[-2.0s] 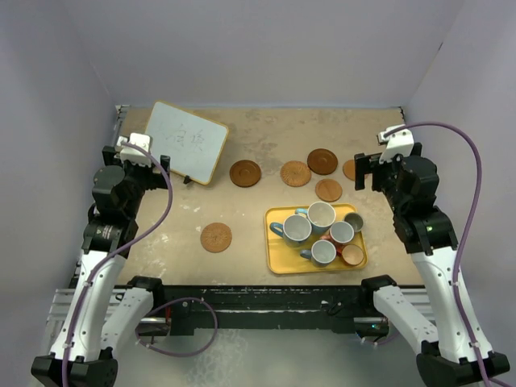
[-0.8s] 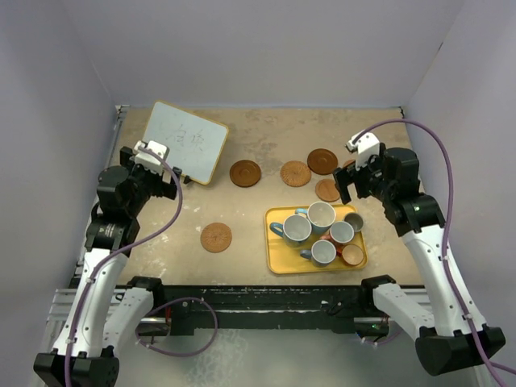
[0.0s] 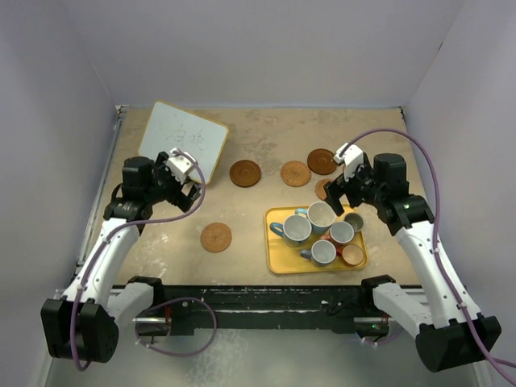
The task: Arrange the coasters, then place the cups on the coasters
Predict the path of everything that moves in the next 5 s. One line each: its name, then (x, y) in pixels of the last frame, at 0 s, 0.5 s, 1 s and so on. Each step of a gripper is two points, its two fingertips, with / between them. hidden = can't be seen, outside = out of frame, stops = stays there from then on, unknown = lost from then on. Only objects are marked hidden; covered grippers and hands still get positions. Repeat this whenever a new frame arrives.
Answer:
dark brown wooden coaster: (245, 173) (245, 173) (246, 172) (247, 170) (249, 167) (254, 162) stops
dark brown wooden coaster: (322, 161) (322, 161) (322, 161) (322, 161) (322, 161) (322, 161) (322, 161) (322, 161) (322, 161) (317, 161) (298, 159)
woven rattan coaster: (295, 173) (295, 173) (295, 173) (295, 173) (295, 173) (295, 173) (295, 173) (295, 173) (295, 173) (293, 174) (284, 181)
robot's left gripper: (179, 173)/(200, 194) (211, 177)/(226, 199) (232, 171)/(244, 190) (243, 170)/(252, 185) (252, 169)/(259, 180) (262, 160)/(268, 170) (258, 148)/(267, 166) (244, 156)/(254, 177) (239, 164)/(249, 185) (235, 168)/(245, 189) (225, 173)/(236, 194)
robot's right gripper: (326, 198)/(348, 178) (329, 198)/(352, 178) (331, 197)/(355, 178) (332, 197)/(355, 178) (332, 196)/(356, 177) (332, 179)/(357, 165) (317, 162)/(339, 153) (309, 164)/(326, 158) (308, 164)/(322, 160) (301, 163)/(312, 159) (278, 162)/(289, 157)

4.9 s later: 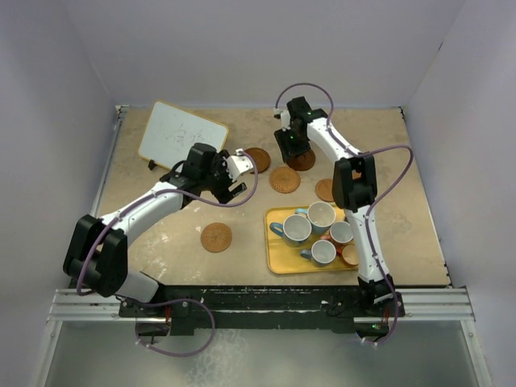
dark brown wooden coaster: (301, 159) (290, 160) (290, 159) (290, 159) (290, 159) (290, 159) (290, 159) hidden hidden hidden (290, 159)
woven rattan coaster: (285, 180) (281, 184) (281, 184) (281, 184) (281, 184) (281, 184) (281, 184) (281, 184) (282, 185) (287, 187) (292, 188)
woven rattan coaster: (216, 237) (216, 237) (221, 233) (225, 229) (234, 220) (251, 190) stops
robot's left gripper: (227, 173)/(238, 194) (222, 176)/(233, 197) (217, 201)/(222, 223) (214, 209)/(218, 231) (230, 193)/(236, 212) (243, 165)/(251, 183) (242, 155)/(252, 175) (215, 150)/(229, 169) (211, 156)/(226, 174) stops
robot's right gripper: (284, 162)/(295, 157) (271, 166)/(284, 159) (280, 148)/(297, 136) (315, 176)/(333, 165) (322, 175)/(341, 165) (327, 172)/(345, 163) (309, 177)/(325, 166) (283, 183)/(296, 171) (284, 186)/(297, 174) (290, 190)/(302, 178) (296, 191)/(309, 179)

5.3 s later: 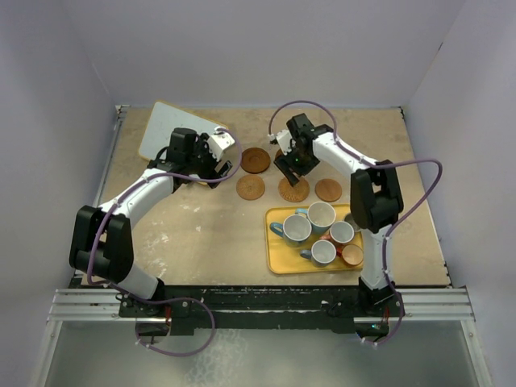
small light wooden coaster: (328, 190) (328, 190) (328, 190) (328, 190) (329, 187) (328, 180) (326, 169) (323, 160) stops
robot's right gripper: (293, 184)/(306, 172) (318, 172)/(333, 162) (332, 185)/(347, 176) (333, 190)/(346, 182) (335, 179)/(346, 173) (334, 171)/(344, 165) (328, 158)/(339, 153) (319, 151)/(330, 146) (318, 150)/(329, 145) (325, 146)/(337, 140) (339, 166)/(352, 161)

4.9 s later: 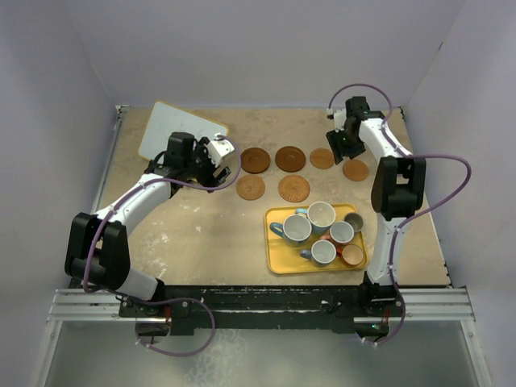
small light wooden coaster: (356, 170) (356, 170) (356, 170) (346, 182) (340, 188) (340, 188) (340, 188) (340, 188) (340, 188) (340, 188) (335, 189)
robot's right gripper: (336, 163)/(349, 158) (337, 175)/(350, 171) (338, 178)/(348, 174) (328, 187)/(337, 182) (320, 191)/(328, 185) (313, 189)/(321, 184) (314, 188)/(323, 182) (339, 180)/(352, 174) (343, 190)/(355, 186) (345, 191)/(354, 188) (340, 188)/(348, 187)

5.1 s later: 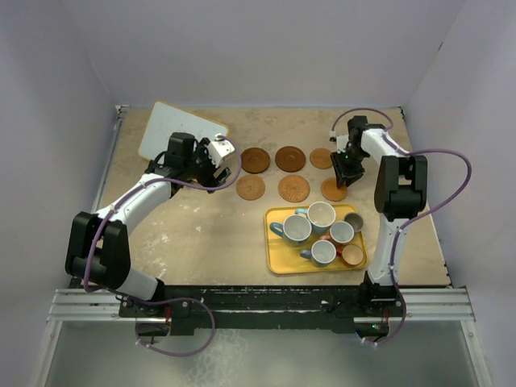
robot's left gripper: (213, 162)/(226, 181) (213, 162)/(226, 181) (213, 162)/(226, 181) (213, 162)/(226, 181) (213, 163)/(226, 182) (213, 163)/(226, 182) (226, 170)/(236, 190) (260, 173)/(265, 197) (293, 194)/(295, 216) (294, 210)/(295, 223) (292, 220)/(293, 226)
robot's right gripper: (338, 187)/(345, 186) (334, 181)/(342, 179) (332, 180)/(339, 179) (330, 178)/(336, 177) (329, 176)/(334, 175) (326, 176)/(339, 174) (337, 150)/(353, 145) (341, 176)/(364, 169) (360, 169)/(387, 165) stops

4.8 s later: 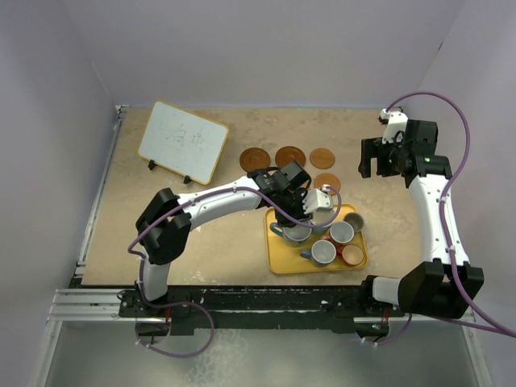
blue mug with grey interior: (294, 231) (290, 232) (285, 230) (277, 213) (265, 177) (257, 155) (253, 147) stops
robot's left gripper: (293, 218)/(294, 227) (293, 221)/(293, 223) (288, 221)/(288, 223) (281, 203)/(282, 205) (267, 167)/(267, 168) (257, 143)/(257, 144) (249, 135)/(250, 136) (248, 141)/(249, 142) stops

